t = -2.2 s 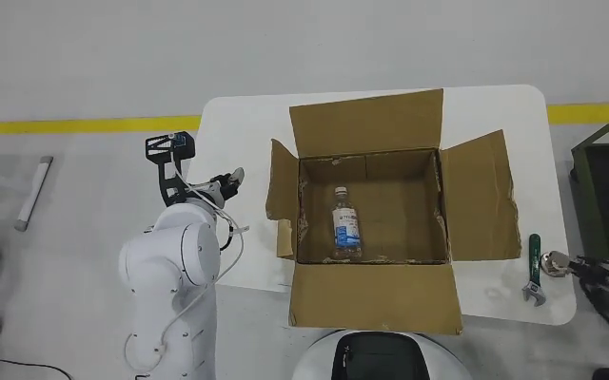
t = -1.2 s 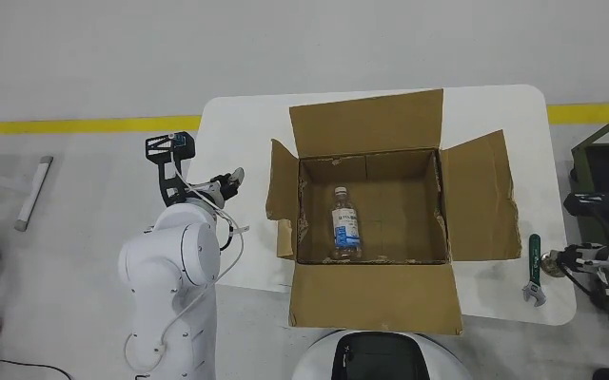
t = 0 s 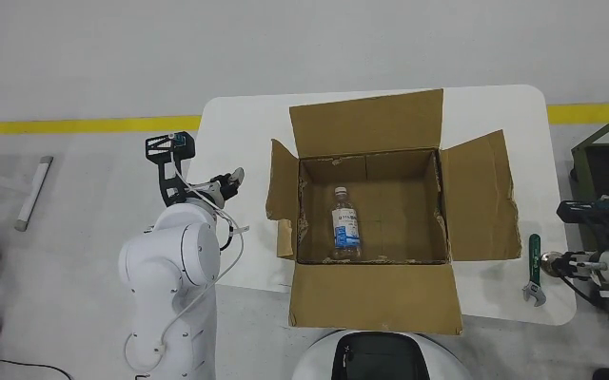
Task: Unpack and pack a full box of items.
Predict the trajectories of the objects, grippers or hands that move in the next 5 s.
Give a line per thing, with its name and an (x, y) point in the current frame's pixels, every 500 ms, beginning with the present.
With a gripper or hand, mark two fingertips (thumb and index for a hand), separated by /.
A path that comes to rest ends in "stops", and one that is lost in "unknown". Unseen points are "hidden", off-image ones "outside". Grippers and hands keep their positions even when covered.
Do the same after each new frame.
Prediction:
round metal flange: (554, 264) (554, 263) (554, 263) (550, 220) (503, 176) (409, 208) (394, 237) (397, 243) stops
robot's right gripper: (548, 264)/(583, 267) (548, 266)/(578, 268) (554, 266)/(566, 267) (549, 235)/(561, 236) (512, 163)/(519, 164) (391, 212)/(398, 211) (391, 243)/(399, 241) (380, 249)/(404, 240) (487, 135)/(544, 125) (584, 206)/outside (554, 262)/(593, 268)

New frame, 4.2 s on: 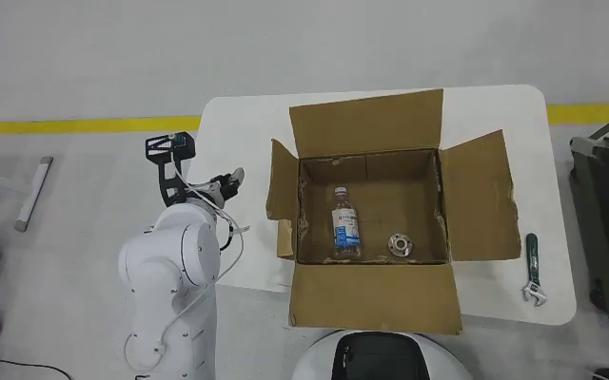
green-handled adjustable wrench: (534, 272) (534, 272) (534, 272) (534, 272) (534, 272) (534, 272) (533, 272) (533, 272) (541, 233) (546, 168) (471, 177)
robot's right gripper: (566, 143)/outside (563, 245)/(607, 250) (541, 263)/(576, 269) (528, 260)/(556, 264) (526, 263)/(550, 266) (522, 261)/(547, 264) (522, 261)/(547, 263) (524, 263)/(542, 265) (536, 234)/(537, 234) (563, 148)/(564, 148) (457, 161)/(458, 161)

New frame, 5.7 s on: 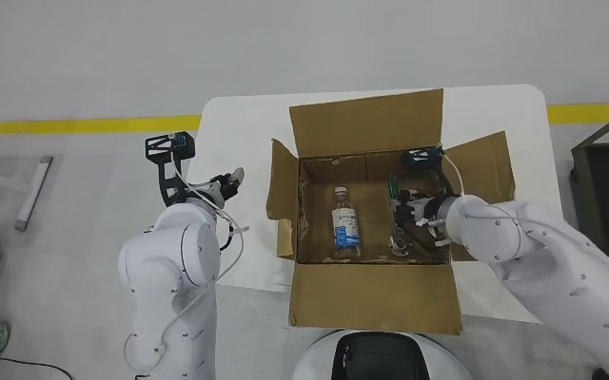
green-handled adjustable wrench: (396, 211) (382, 208) (373, 210) stops
robot's left gripper: (178, 185)/(245, 171) (178, 185)/(245, 171) (178, 185)/(245, 171) (178, 185)/(245, 171) (178, 185)/(245, 171) (178, 185)/(245, 171) (178, 185)/(245, 171) (178, 185)/(245, 171) (178, 185)/(245, 171) (180, 185)/(247, 172) (227, 189)/(292, 187)
robot's right gripper: (394, 203)/(395, 203) (372, 202)/(388, 199) (377, 172)/(390, 170) (580, 90)/(580, 90) (532, 166)/(532, 167) (442, 196)/(443, 196) (408, 234)/(409, 234) (460, 162)/(461, 162) (478, 155)/(479, 155) (493, 139)/(494, 139) (505, 138)/(506, 138)

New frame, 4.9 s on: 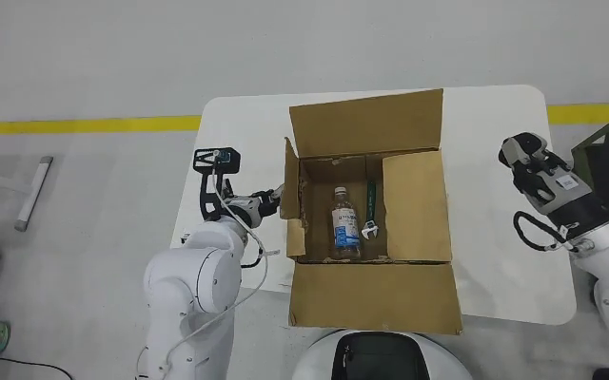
brown cardboard box: (373, 208) (373, 208) (373, 208) (373, 210) (373, 212) (373, 216) (373, 223) stops
robot's left gripper: (226, 189)/(290, 187) (266, 195)/(330, 202) (294, 201)/(358, 216) (269, 184)/(335, 193) (253, 195)/(316, 199) (274, 200)/(337, 212) (273, 208)/(334, 221) (249, 218)/(310, 227) (227, 215)/(289, 219) (225, 217)/(288, 225) (211, 242)/(266, 272)
robot's right gripper: (502, 140)/(503, 140) (538, 117)/(538, 117) (487, 87)/(487, 87) (448, 93)/(449, 93) (429, 101)/(429, 101) (424, 105)/(424, 105) (422, 119)/(422, 119) (416, 149)/(416, 149) (410, 164)/(410, 164) (406, 172)/(406, 172) (402, 176)/(402, 176)

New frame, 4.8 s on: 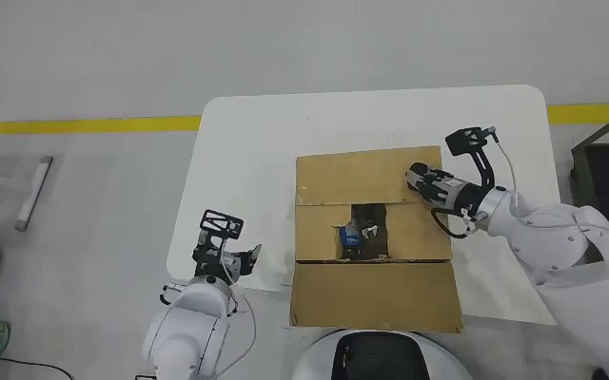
brown cardboard box: (373, 226) (373, 226) (373, 226) (373, 214) (372, 208) stops
robot's left gripper: (201, 231)/(263, 249) (238, 249)/(285, 293) (255, 241)/(299, 292) (248, 225)/(299, 273) (248, 210)/(307, 248) (253, 214)/(310, 247) (248, 212)/(308, 243) (222, 204)/(284, 226) (226, 204)/(287, 227) (244, 205)/(299, 233) (242, 194)/(301, 215)
robot's right gripper: (404, 174)/(405, 174) (401, 178)/(401, 178) (402, 178)/(402, 178) (400, 176)/(401, 176) (423, 140)/(425, 140) (404, 173)/(404, 173) (394, 187)/(395, 187) (393, 187)/(394, 187) (393, 192)/(393, 191) (393, 189)/(393, 188) (390, 186)/(390, 186)

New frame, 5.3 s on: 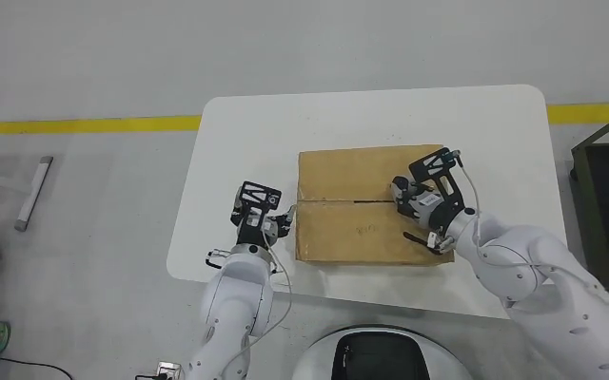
brown cardboard box: (374, 205) (371, 205) (370, 206) (372, 206) (378, 204) (378, 204) (378, 204) (383, 204) (390, 204) stops
robot's left gripper: (235, 191)/(296, 208) (224, 191)/(288, 203) (221, 196)/(282, 214) (240, 199)/(298, 219) (257, 196)/(304, 212) (282, 203)/(283, 203) (242, 201)/(289, 219) (253, 209)/(310, 231) (264, 211)/(321, 233) (262, 200)/(318, 222) (289, 195)/(317, 207)

